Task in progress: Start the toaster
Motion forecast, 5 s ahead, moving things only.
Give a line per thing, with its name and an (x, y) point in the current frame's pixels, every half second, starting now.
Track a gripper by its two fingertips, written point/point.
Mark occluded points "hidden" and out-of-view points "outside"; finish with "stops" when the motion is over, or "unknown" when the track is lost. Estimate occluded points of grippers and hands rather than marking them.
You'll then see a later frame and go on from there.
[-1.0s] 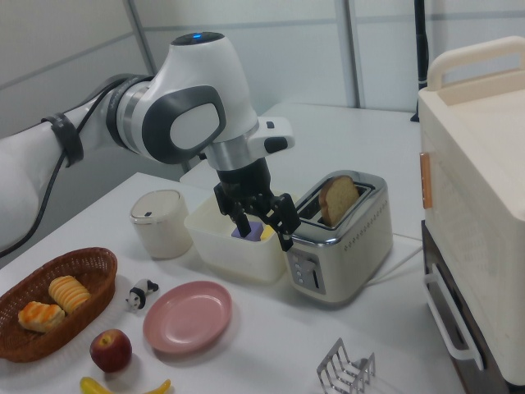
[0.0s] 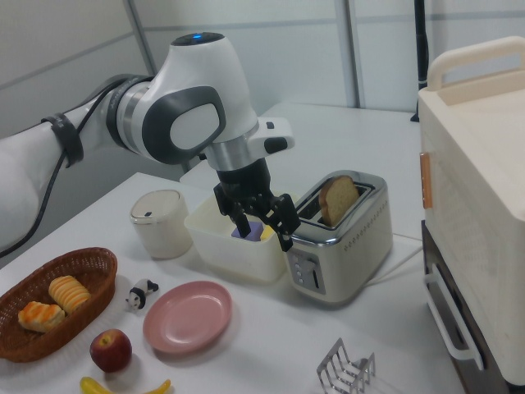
toaster lever: (307, 265) (307, 265) (307, 265) (307, 265) (307, 265) (307, 265) (307, 269) (308, 274) (310, 281) (311, 288) (311, 283)
slice of bread: (339, 202) (339, 202) (339, 202) (339, 202) (339, 202) (339, 202) (339, 203) (340, 206) (340, 212) stops
gripper: (288, 247)/(250, 235) (287, 249)/(251, 238) (276, 252)/(264, 248) (270, 253)/(269, 253) (281, 262)/(280, 262) (304, 267)/(304, 267) (311, 273)/(311, 273) (310, 275)/(310, 275) (316, 285)/(315, 285) (316, 291)/(316, 291) (317, 291)/(316, 291)

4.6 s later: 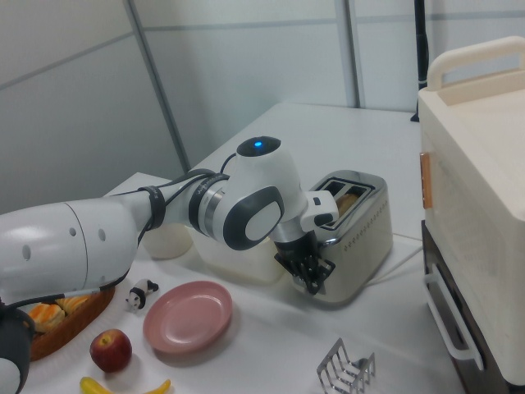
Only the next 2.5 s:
toaster lever: (312, 290) (311, 280) (310, 271) (310, 266) stops
slice of bread: (341, 220) (341, 213) (341, 206) stops
gripper: (316, 291)/(316, 291) (317, 290)/(317, 289) (319, 267)/(319, 267) (311, 247)/(308, 246) (308, 236)/(281, 228) (306, 243)/(268, 231)

